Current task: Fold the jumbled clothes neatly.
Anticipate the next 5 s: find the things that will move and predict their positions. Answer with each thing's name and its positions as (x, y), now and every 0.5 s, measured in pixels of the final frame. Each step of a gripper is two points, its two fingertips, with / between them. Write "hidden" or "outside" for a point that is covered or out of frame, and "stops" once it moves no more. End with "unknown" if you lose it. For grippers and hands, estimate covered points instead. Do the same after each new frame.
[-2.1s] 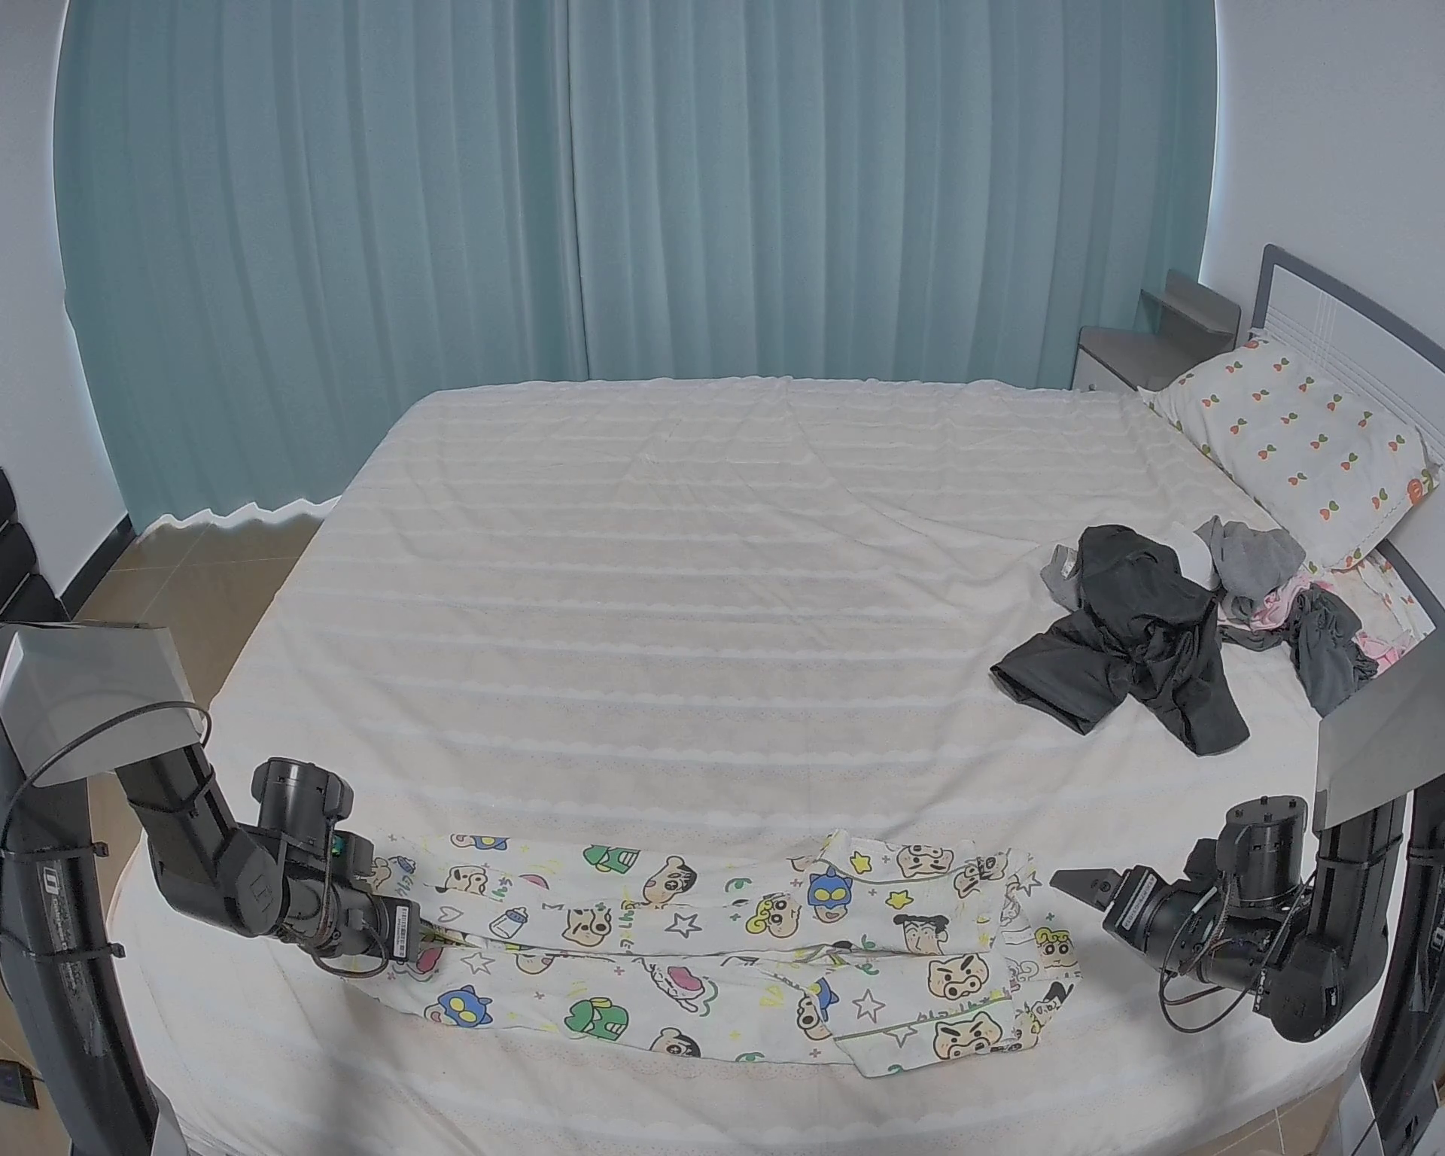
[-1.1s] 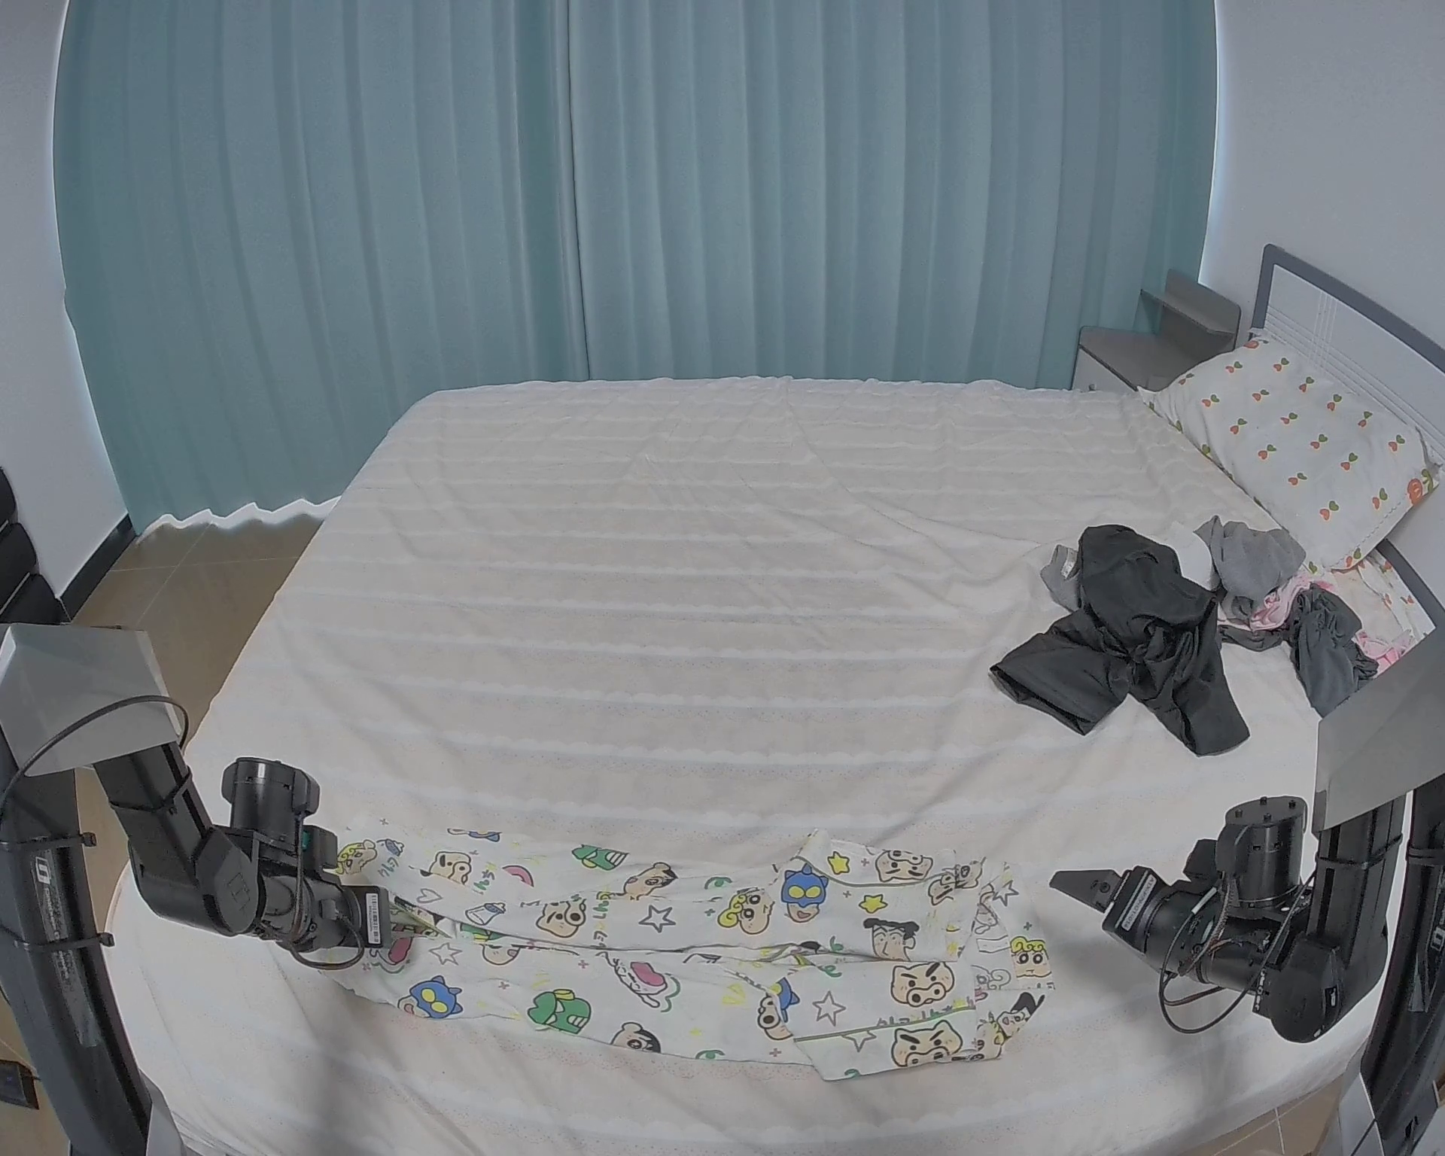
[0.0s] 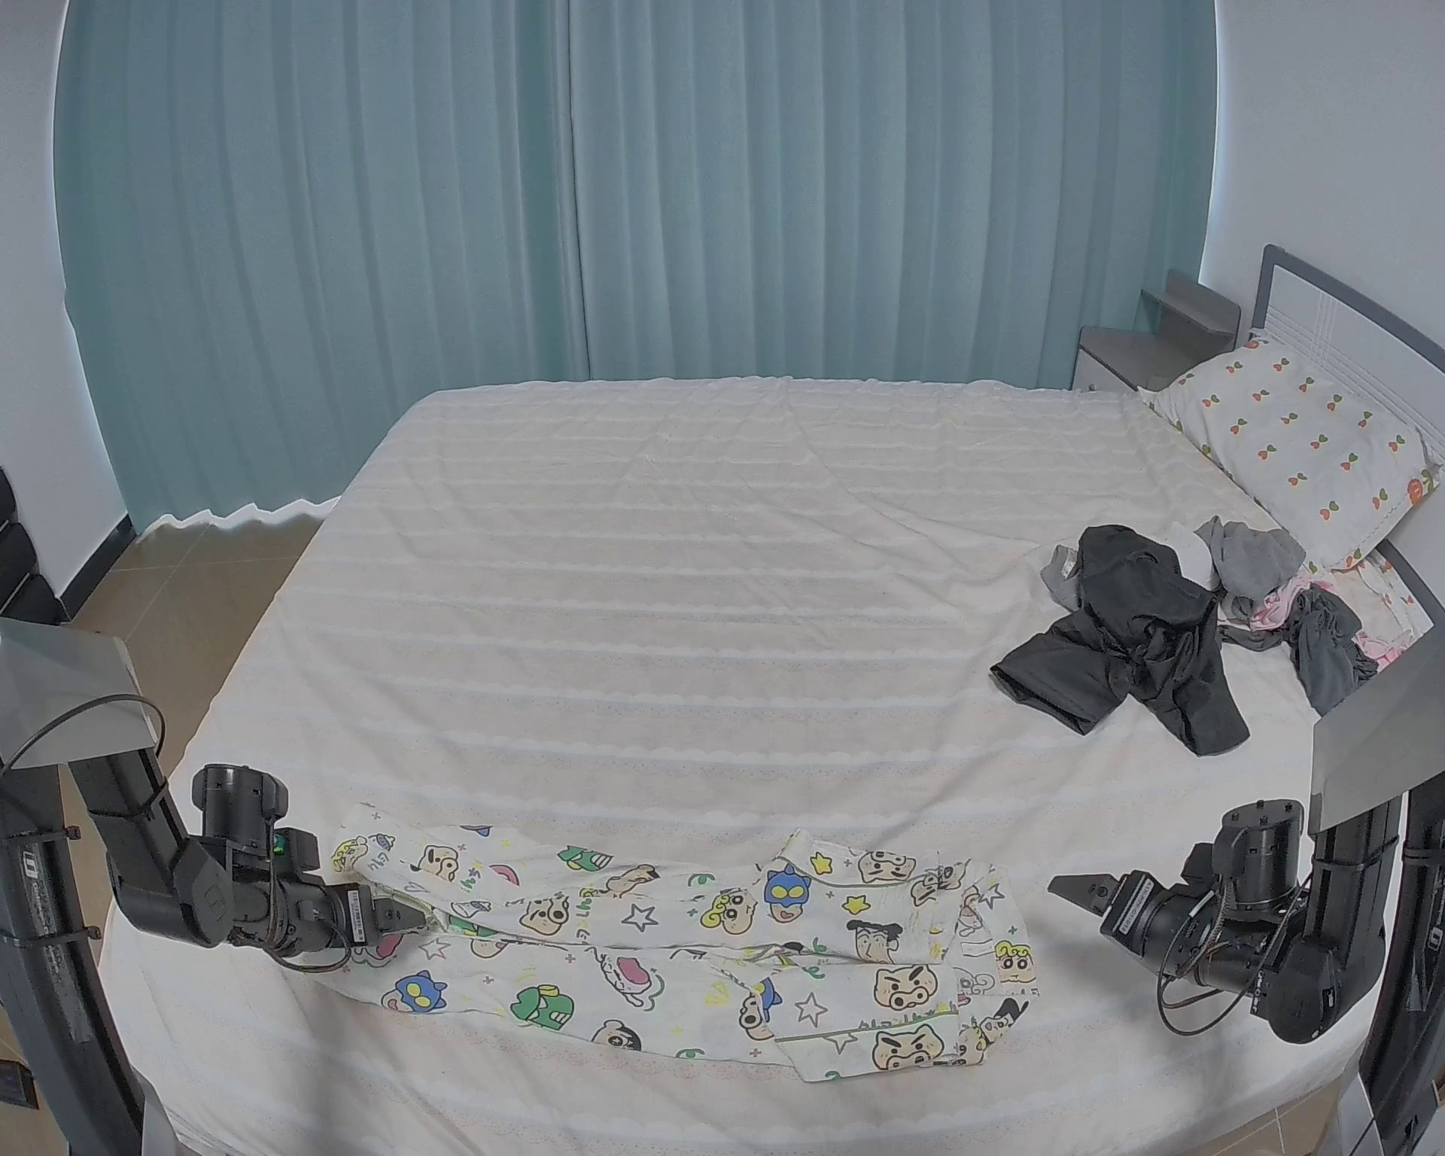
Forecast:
white cartoon-print shirt: (684, 946) (684, 946) (684, 946) (681, 947) (678, 948) (622, 943) (538, 933) (532, 927) (587, 932) (628, 936) (637, 930)
robot's left gripper: (338, 928)/(417, 921) (322, 905)/(397, 883) (343, 897)/(427, 884) (362, 903)/(440, 897) (384, 896)/(389, 896) (325, 872)/(330, 871) (221, 823)/(225, 822) (281, 790)/(286, 789) (521, 807)/(527, 806) (632, 835)/(638, 834) (598, 843)/(716, 807)

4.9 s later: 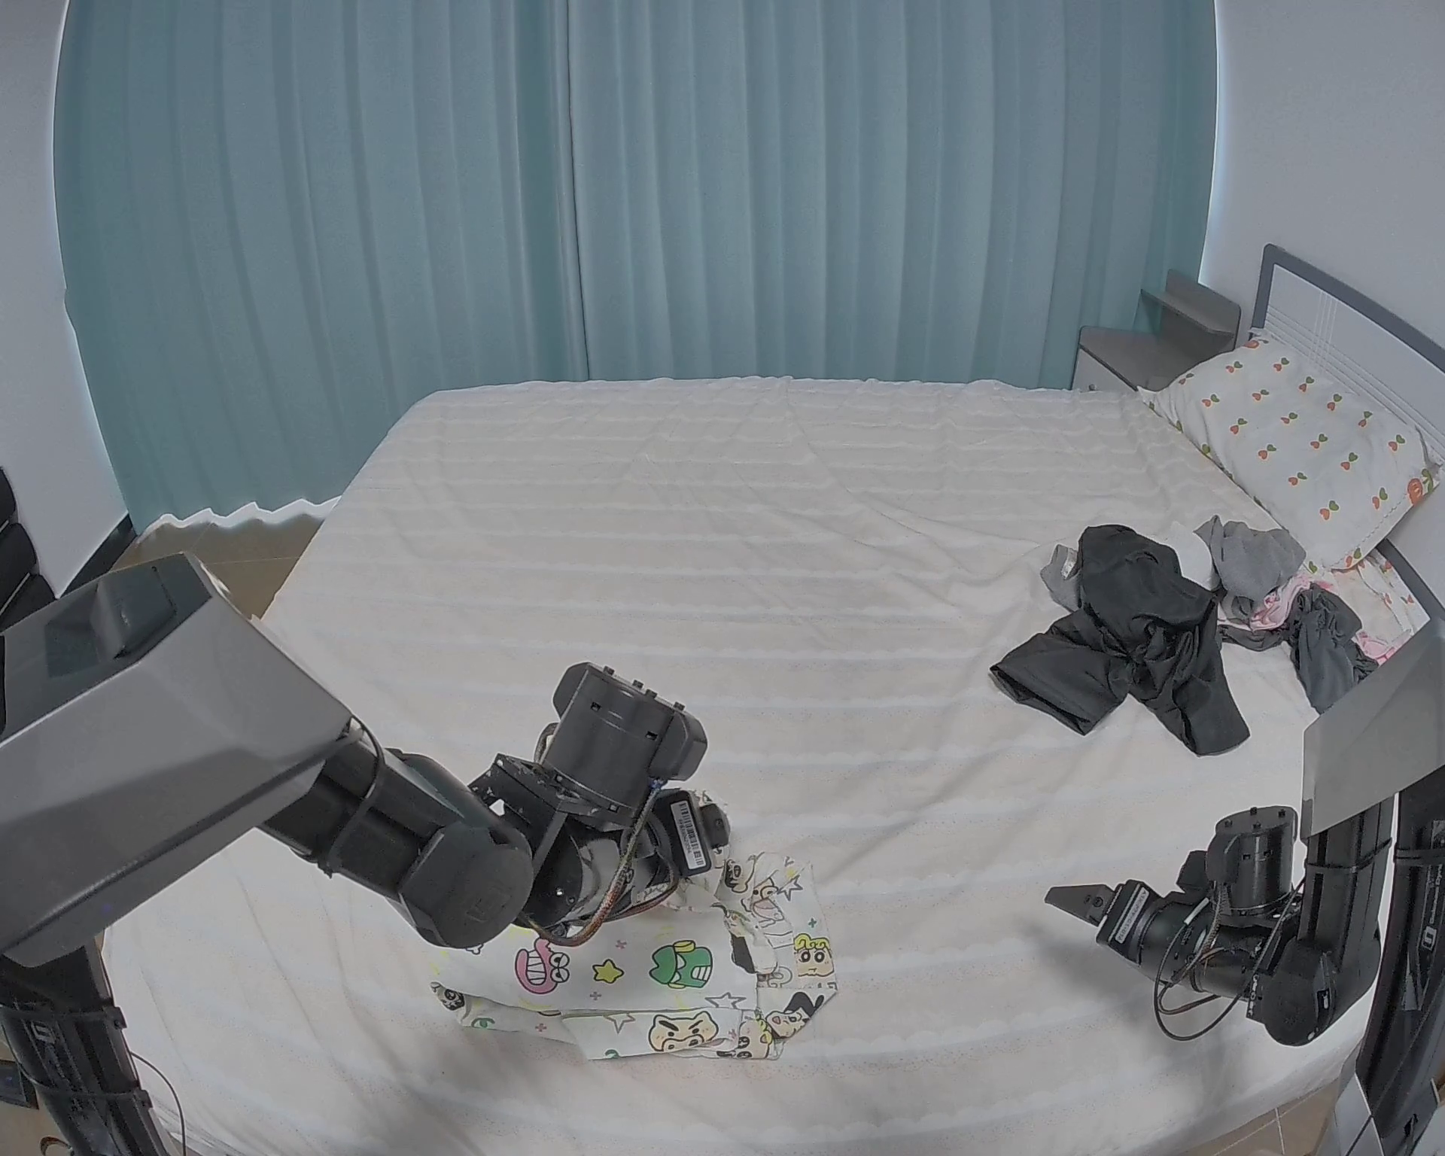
white cartoon-print shirt: (637, 930) (637, 930) (640, 931) (656, 933) (671, 927) (673, 890) (684, 887) (772, 887) (799, 894) stops
robot's left gripper: (601, 851)/(719, 818) (503, 846)/(599, 791) (460, 864)/(521, 796) (466, 924)/(524, 860) (470, 936)/(529, 873) (468, 908)/(523, 845) (452, 905)/(503, 838) (448, 903)/(499, 837) (456, 907)/(506, 843) (458, 914)/(510, 852) (460, 918)/(512, 856)
robot's right gripper: (1052, 895)/(1112, 938) (1043, 896)/(1104, 937) (897, 832)/(970, 865) (882, 864)/(957, 893) (874, 876)/(950, 903) (868, 879)/(947, 901) (859, 869)/(939, 887) (848, 838)/(931, 848) (865, 834)/(945, 840) (852, 869)/(920, 866) (910, 875)/(913, 875)

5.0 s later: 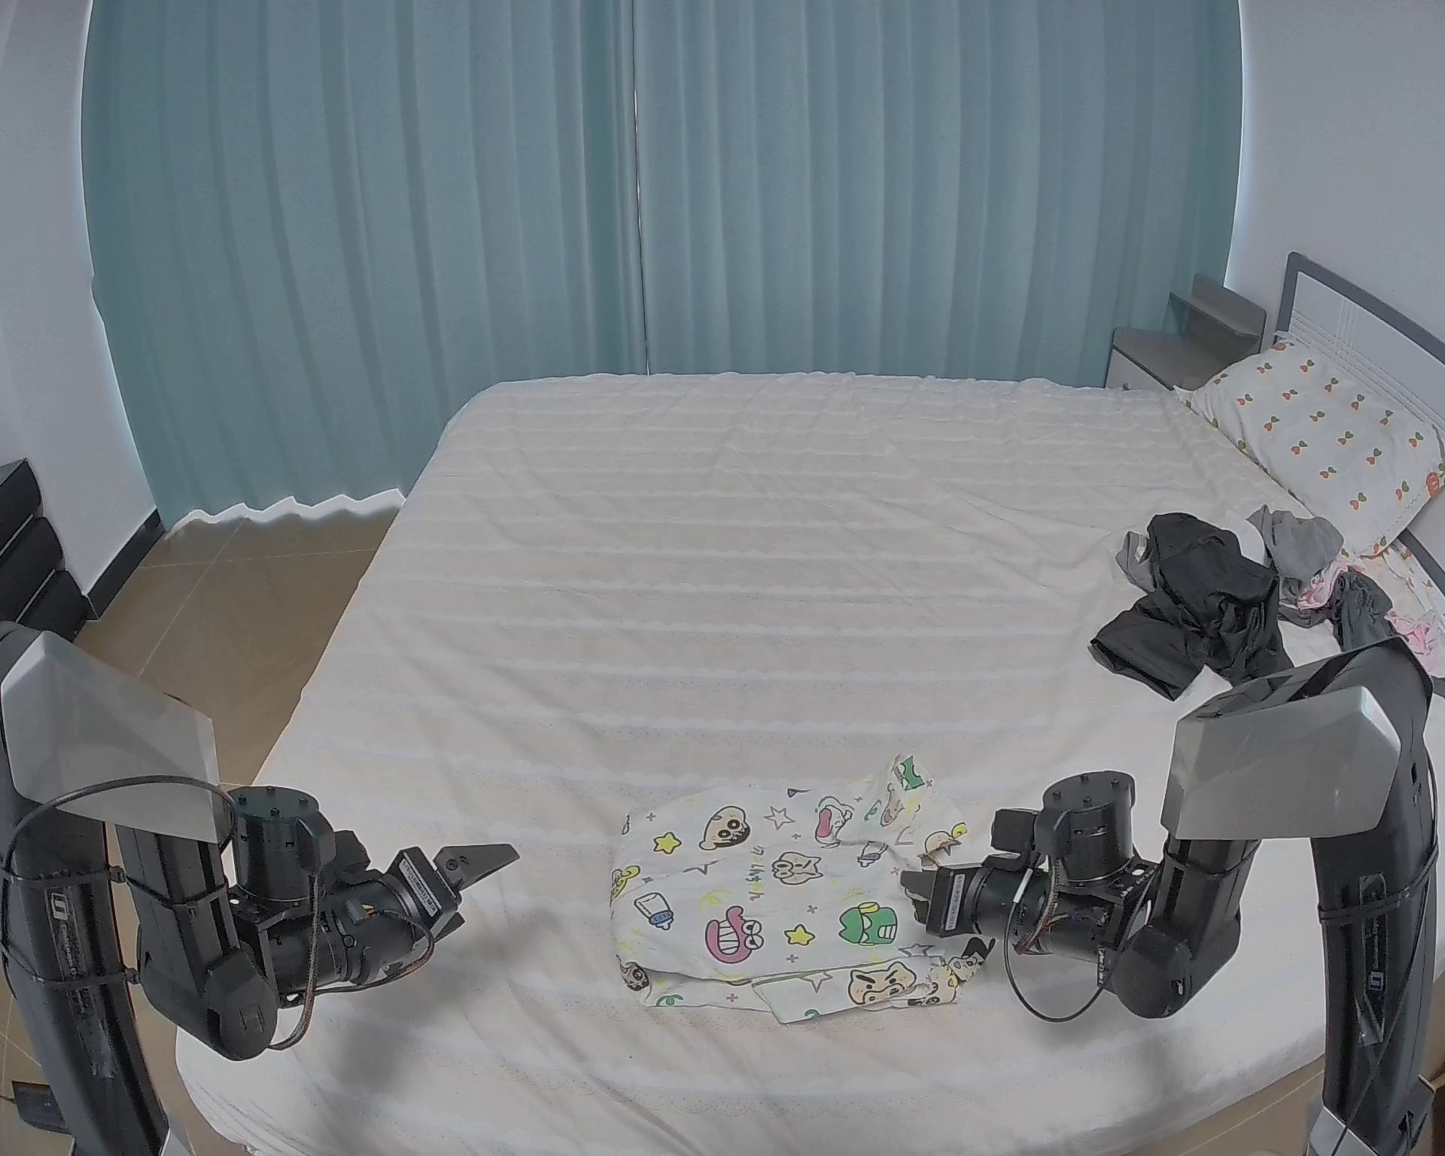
robot's right gripper: (910, 875)/(913, 875) (942, 864)/(945, 864) (951, 865)/(954, 865) (974, 891)/(977, 891) (939, 884)/(1002, 885) (902, 765)/(970, 781) (866, 793)/(935, 808) (902, 808)/(910, 810) (929, 798)/(932, 799) (947, 786)/(950, 787) (954, 789)/(957, 790)

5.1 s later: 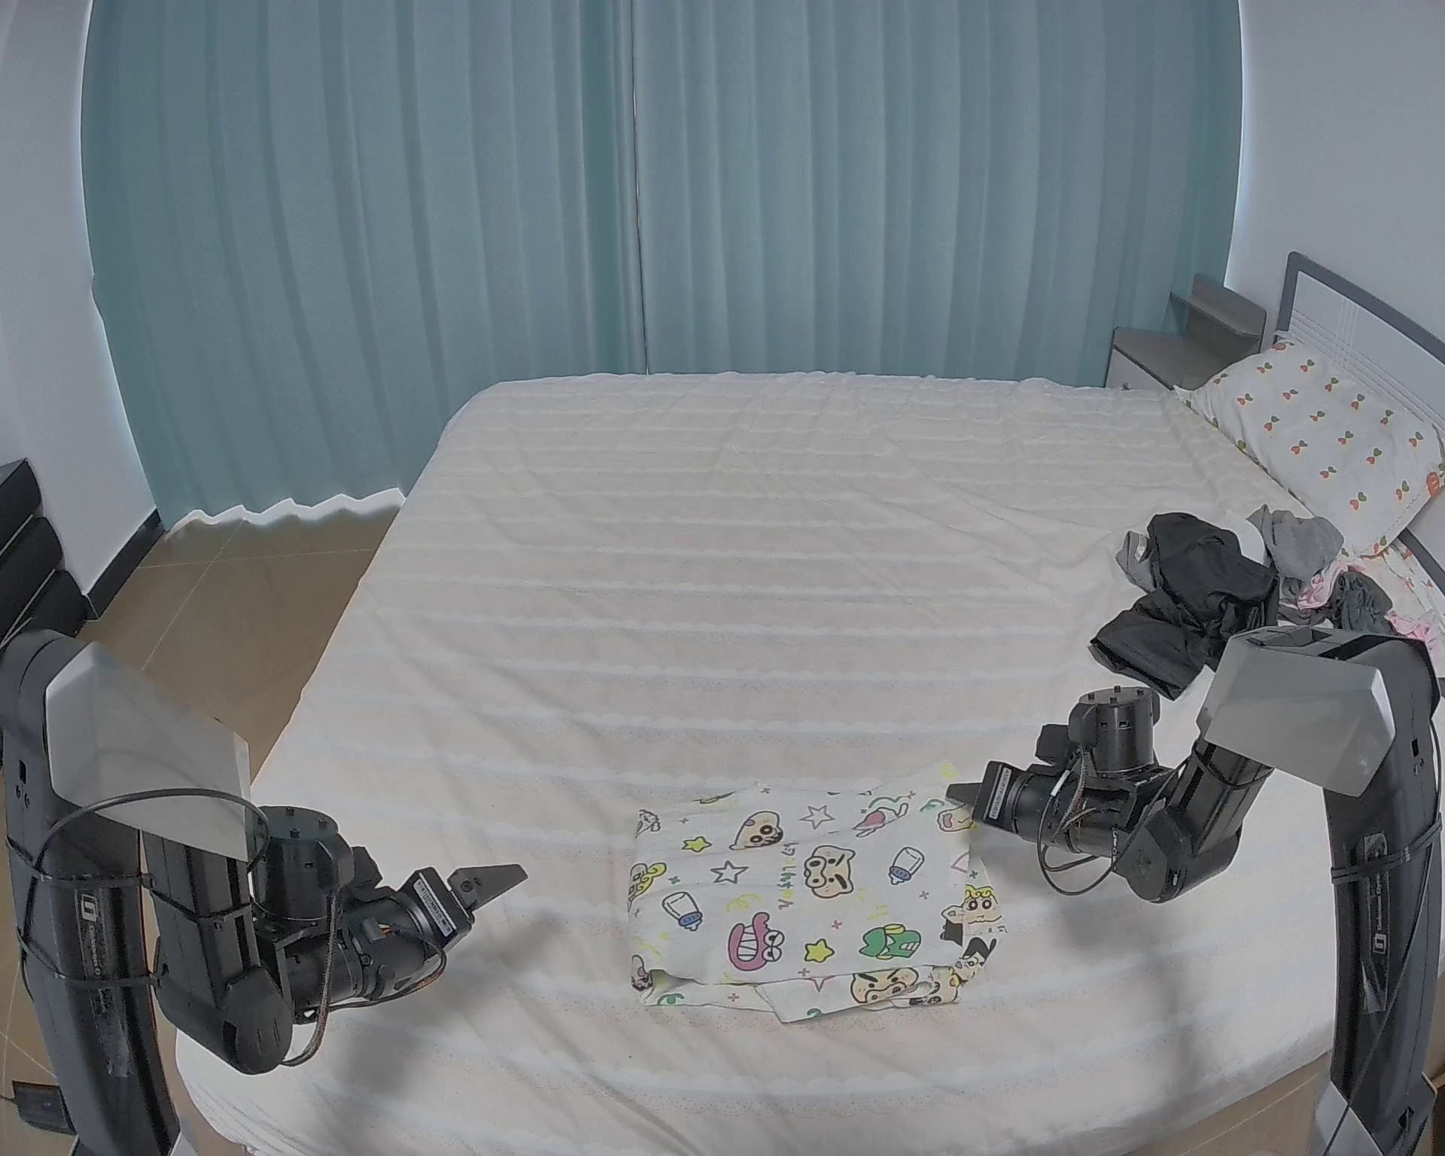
white cartoon-print shirt: (813, 894) (812, 894) (808, 890) (806, 862) stops
robot's right gripper: (948, 788)/(961, 792) (921, 811)/(988, 833) (881, 916)/(956, 922) (873, 891)/(946, 898) (870, 890)/(929, 895) (916, 886)/(920, 886) (922, 889)/(926, 890) (879, 875)/(952, 878) (875, 890)/(945, 894) (889, 882)/(921, 886) (922, 877)/(925, 878)

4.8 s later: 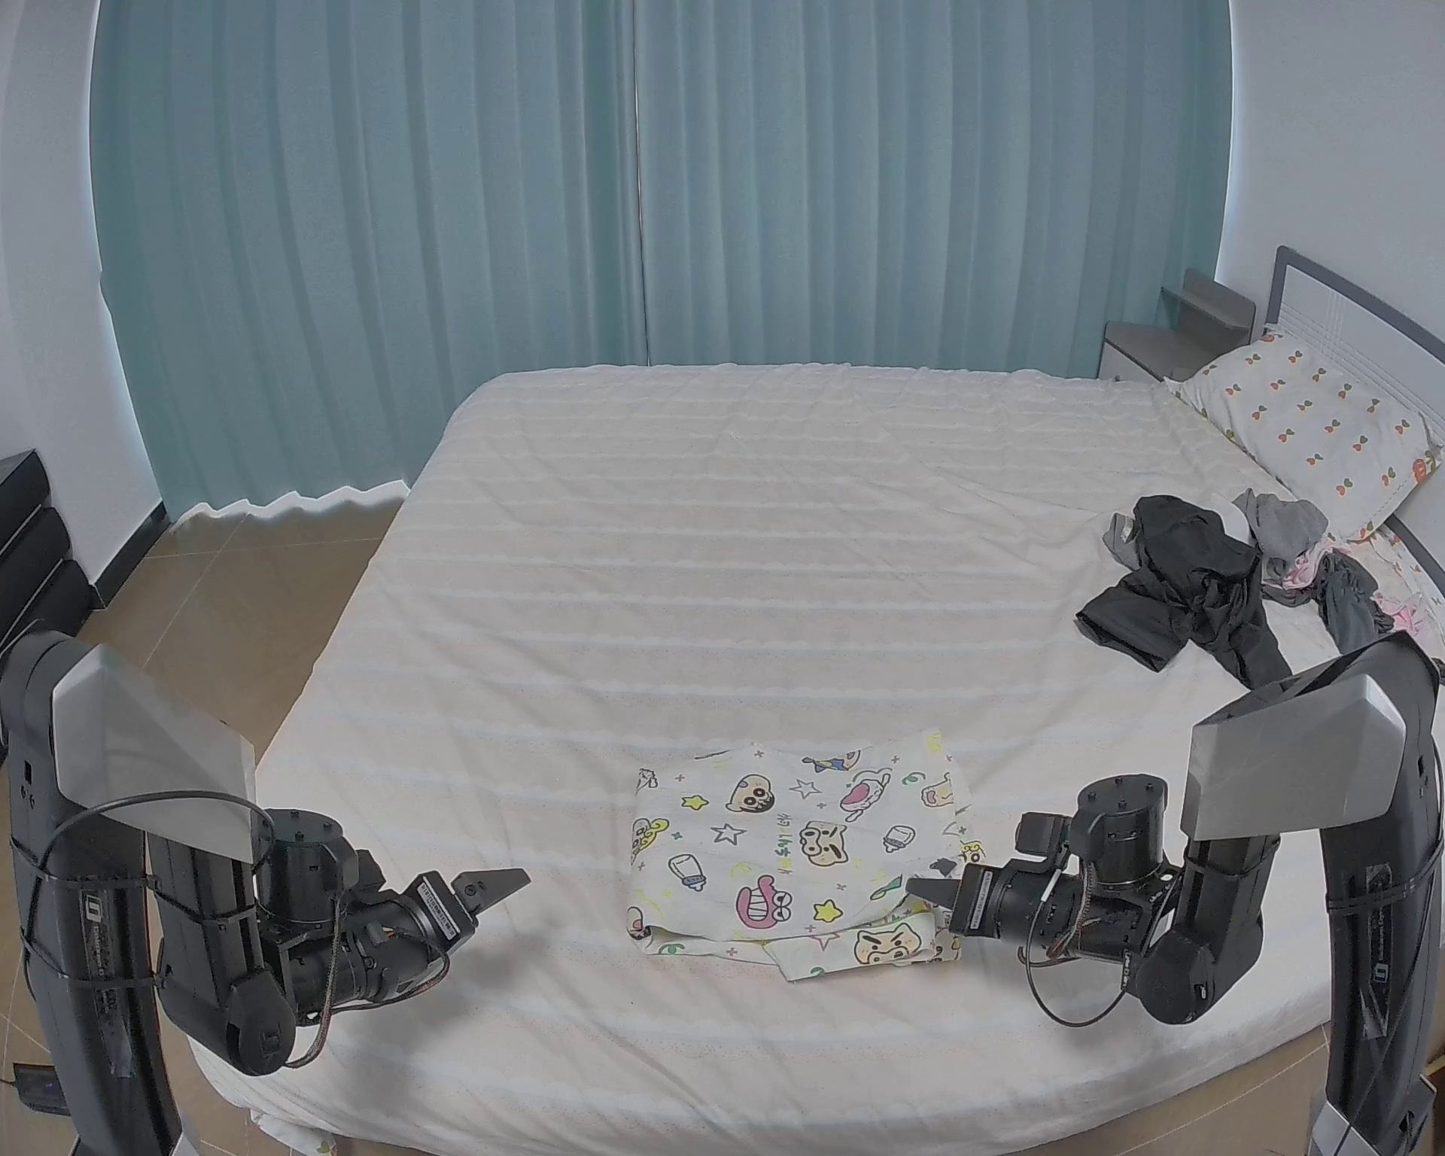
white cartoon-print shirt: (806, 856) (806, 856) (806, 856) (806, 856) (806, 856) (806, 856) (807, 861) (809, 889) (812, 917) (813, 928) (811, 929)
robot's left gripper: (464, 934)/(523, 879) (463, 934)/(523, 880) (463, 934)/(522, 880) (463, 934)/(523, 880) (474, 921)/(538, 873) (528, 879)/(600, 839) (584, 844)/(663, 813) (587, 851)/(663, 814) (597, 861)/(680, 841) (656, 898)/(745, 888) (700, 899)/(708, 898)
robot's right gripper: (913, 880)/(916, 881) (938, 898)/(941, 898) (962, 896)/(965, 896) (965, 930)/(968, 930) (967, 935)/(970, 935) (964, 941)/(1004, 933) (948, 871)/(1019, 872) (937, 877)/(1007, 884) (913, 890)/(983, 896) (884, 905)/(957, 907) (907, 915)/(914, 915)

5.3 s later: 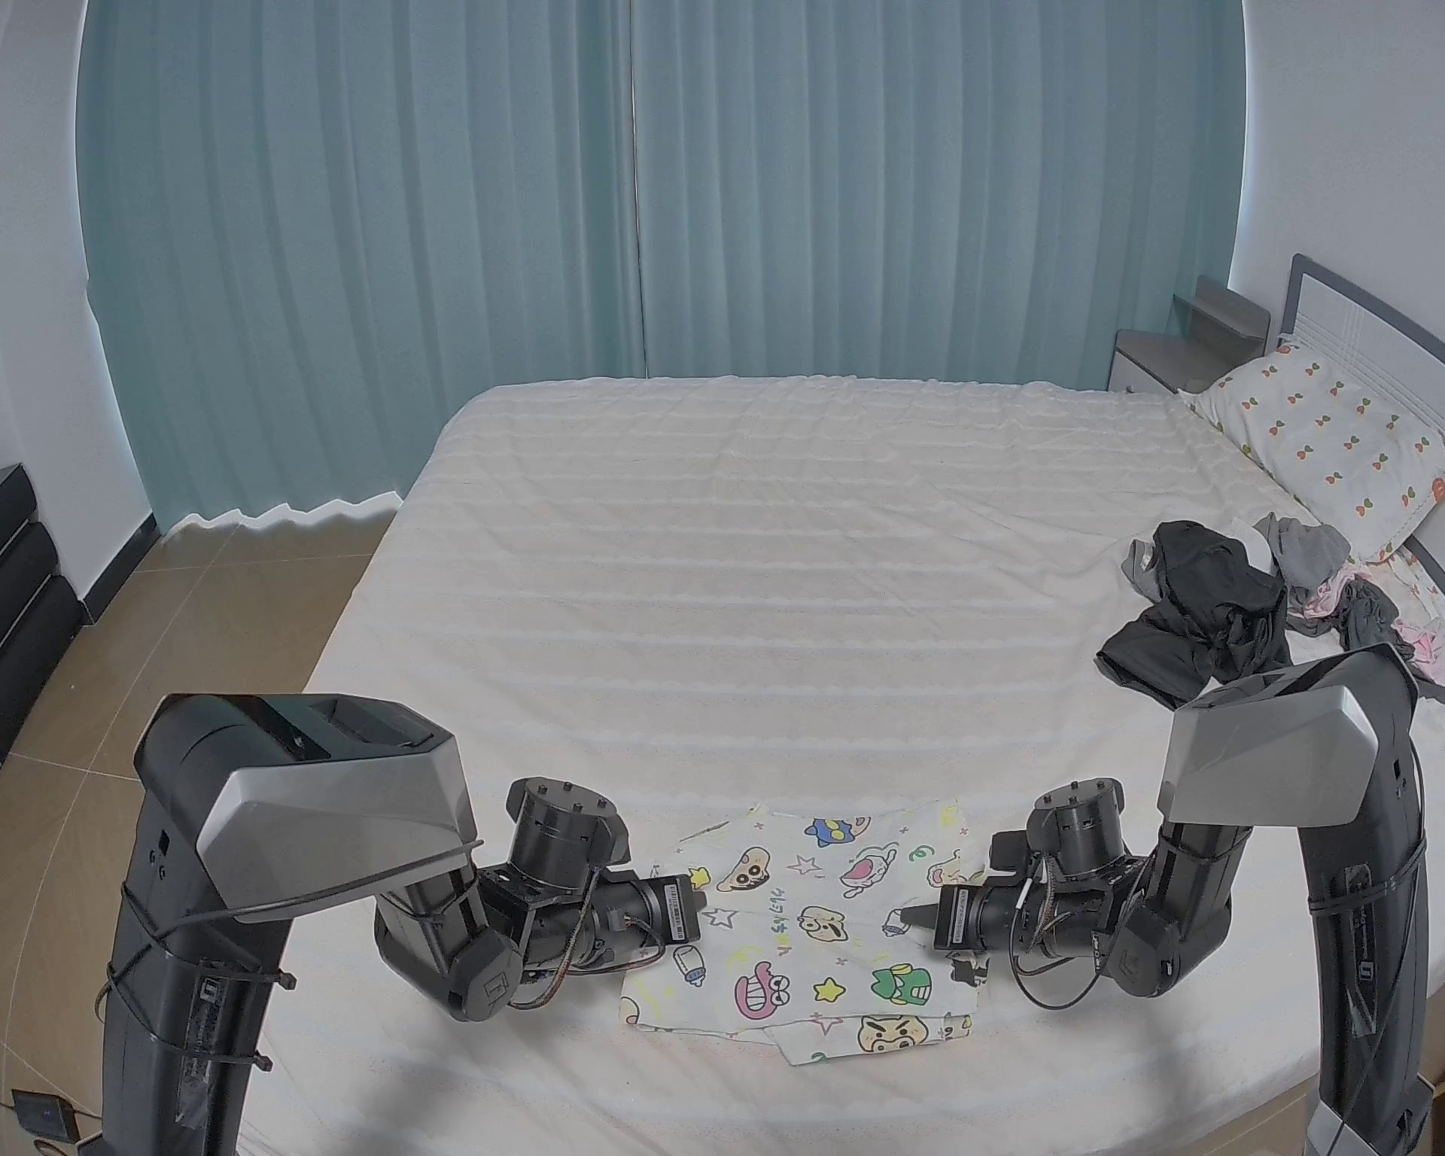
robot's left gripper: (689, 898)/(695, 898) (692, 889)/(697, 888) (689, 873)/(695, 871) (669, 862)/(674, 860) (652, 875)/(658, 874) (645, 878)/(652, 877) (632, 884)/(664, 877) (579, 882)/(670, 858) (388, 728)/(469, 683) (227, 695)/(314, 650) (54, 795)/(129, 777)
robot's right gripper: (905, 910)/(910, 910) (904, 912)/(909, 912) (901, 905)/(905, 905) (896, 889)/(901, 889) (890, 881)/(894, 881) (882, 880)/(887, 880) (873, 888)/(897, 889) (879, 841)/(954, 850) (1025, 668)/(1101, 692) (1240, 675)/(1309, 684) (1393, 863)/outside

